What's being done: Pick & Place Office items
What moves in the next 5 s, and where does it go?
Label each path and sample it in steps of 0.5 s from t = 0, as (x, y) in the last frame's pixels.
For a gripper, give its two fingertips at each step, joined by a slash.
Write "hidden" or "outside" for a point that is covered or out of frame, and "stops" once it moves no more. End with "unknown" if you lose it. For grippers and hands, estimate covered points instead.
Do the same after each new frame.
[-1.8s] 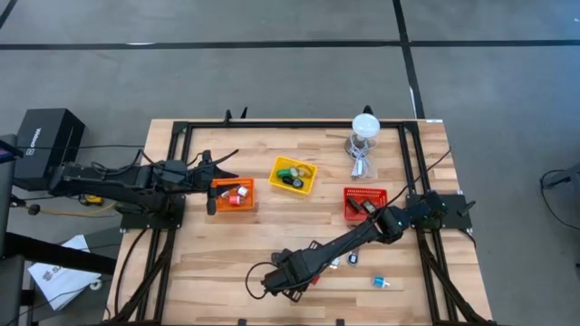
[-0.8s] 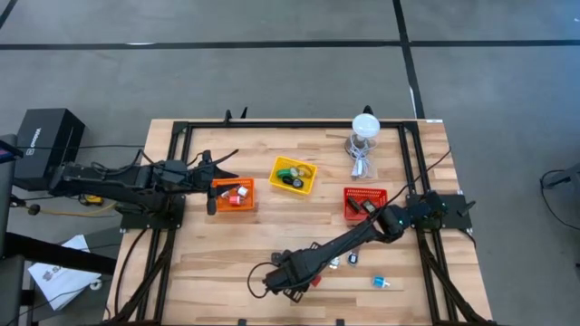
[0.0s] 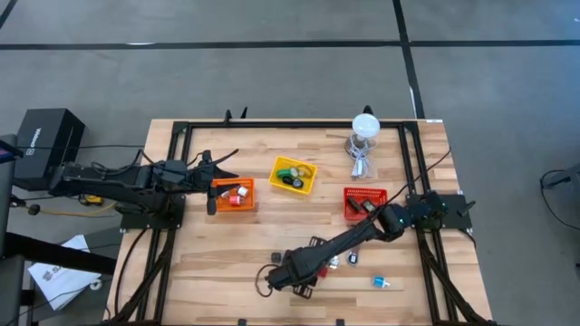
small red stapler: (323, 268) (329, 259) hidden (359, 235) hidden hidden hidden (368, 208) stops
robot's left gripper: (239, 176)/(240, 183) (242, 178)/(242, 184) (242, 178)/(243, 184) (242, 178)/(243, 184) (242, 177)/(243, 184) (242, 177)/(243, 183) (244, 178)/(245, 184) (259, 203)/(259, 209) (276, 237)/(274, 243) (278, 253)/(275, 261) (282, 249)/(279, 266)
robot's right gripper: (312, 272)/(316, 262) (319, 257)/(322, 247) (319, 249)/(321, 237) (358, 220)/(363, 210) (360, 211)/(366, 204) (359, 206)/(368, 198) (357, 208)/(366, 199) (352, 212)/(353, 197) (344, 215)/(344, 199) (339, 214)/(339, 198) (339, 214)/(339, 198)

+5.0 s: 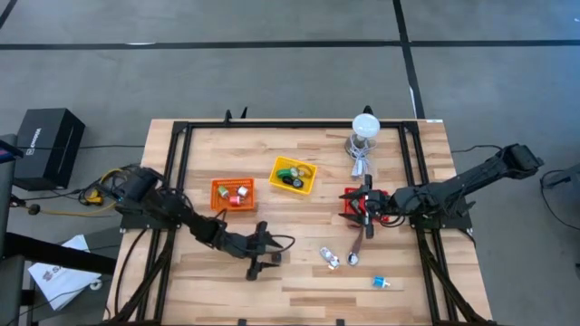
black pencil sharpener: (276, 257) (276, 257) (276, 258) (270, 233) (259, 209) (243, 198) (236, 193) stops
robot's left gripper: (282, 249)/(279, 266) (282, 251)/(280, 268) (282, 254)/(281, 264) (282, 241)/(281, 251) (256, 194)/(258, 204) (238, 185)/(242, 193) stops
robot's right gripper: (339, 214)/(339, 198) (339, 214)/(339, 198) (339, 214)/(339, 198) (339, 214)/(339, 198) (339, 214)/(339, 198) (339, 214)/(339, 198) (338, 211)/(339, 196) (337, 226)/(336, 214) (333, 263)/(331, 252) (333, 269)/(336, 261) (322, 263)/(326, 256)

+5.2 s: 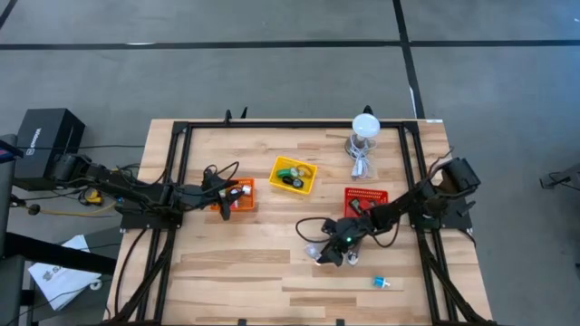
silver wristwatch: (314, 254) (313, 254) (311, 256) (309, 258) (308, 255) (302, 240) (295, 203) (297, 176) (298, 177) (302, 177) (303, 177)
robot's right gripper: (317, 262)/(320, 255) (316, 262)/(319, 254) (312, 254)/(315, 246) (305, 269)/(306, 260) (308, 267)/(308, 264) (296, 247)/(296, 247) (286, 201)/(286, 201) (292, 175)/(292, 175) (295, 180)/(298, 177) (300, 187)/(303, 183) (316, 214)/(318, 209)

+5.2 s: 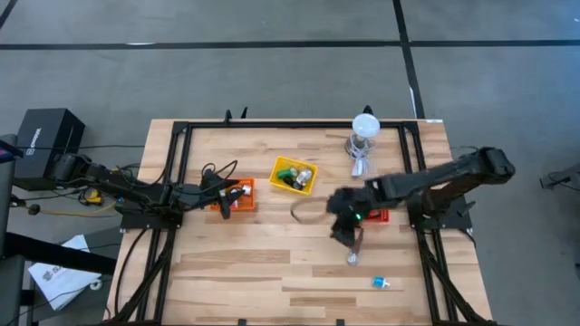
robot's left gripper: (240, 182)/(245, 190) (241, 181)/(245, 190) (241, 181)/(245, 189) (241, 181)/(245, 189) (241, 181)/(246, 189) (241, 181)/(246, 189) (241, 181)/(246, 189) (241, 181)/(246, 189) (241, 180)/(246, 188) (242, 180)/(246, 188) (247, 198)/(247, 208)
robot's right gripper: (329, 235)/(330, 229) (362, 274)/(363, 266) (383, 285)/(385, 276) (380, 286)/(383, 273) (389, 295)/(391, 281) (386, 293)/(387, 279) (378, 288)/(380, 274) (380, 289)/(382, 275) (378, 288)/(380, 276) (370, 285)/(370, 276) (327, 250)/(326, 241)

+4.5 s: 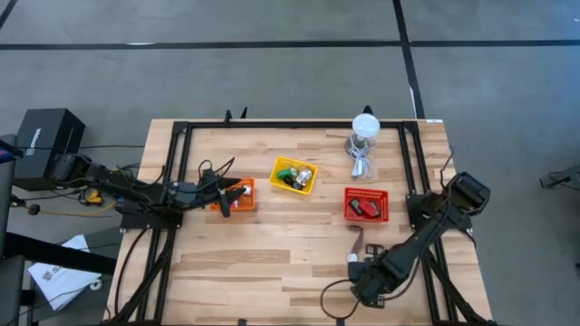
blue pencil sharpener: hidden hidden hidden (286, 187) (286, 188) (283, 188) (280, 186) (279, 185) (262, 185) (235, 191) (225, 198)
robot's left gripper: (242, 180)/(246, 188) (247, 198)/(247, 208) (248, 189)/(250, 197) (272, 185)/(276, 192) (283, 188)/(288, 194) (283, 184)/(289, 191) (284, 183)/(288, 187) (284, 184)/(288, 187) (269, 180)/(273, 184) (234, 185)/(238, 190) (228, 191)/(234, 197)
robot's right gripper: (370, 285)/(370, 276) (327, 250)/(326, 241) (288, 195)/(290, 187) (287, 190)/(290, 182) (287, 194)/(290, 185) (283, 191)/(286, 183) (280, 191)/(282, 181) (284, 194)/(286, 184) (296, 205)/(298, 194) (297, 221)/(298, 210) (296, 231)/(296, 220)

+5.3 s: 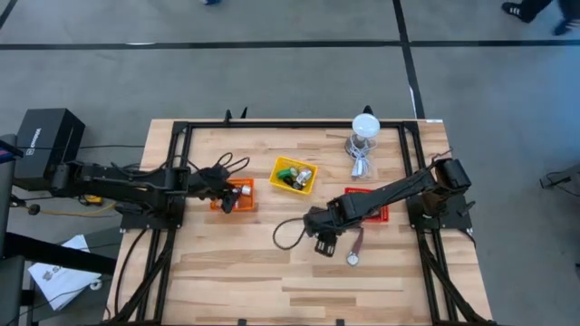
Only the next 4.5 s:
wristwatch with brown strap: (355, 246) (355, 246) hidden (355, 246) (355, 246) (355, 246) (344, 238) (306, 203) (300, 167) (292, 168)
robot's left gripper: (234, 187)/(241, 195) (245, 181)/(250, 188) stops
robot's right gripper: (322, 237)/(325, 228) (359, 250)/(364, 242) (362, 257)/(368, 250) (362, 240)/(370, 236) (353, 245)/(360, 242) (350, 245)/(356, 242) (343, 243)/(343, 242) (295, 214)/(295, 214) (295, 164)/(295, 164) (283, 167)/(285, 165)

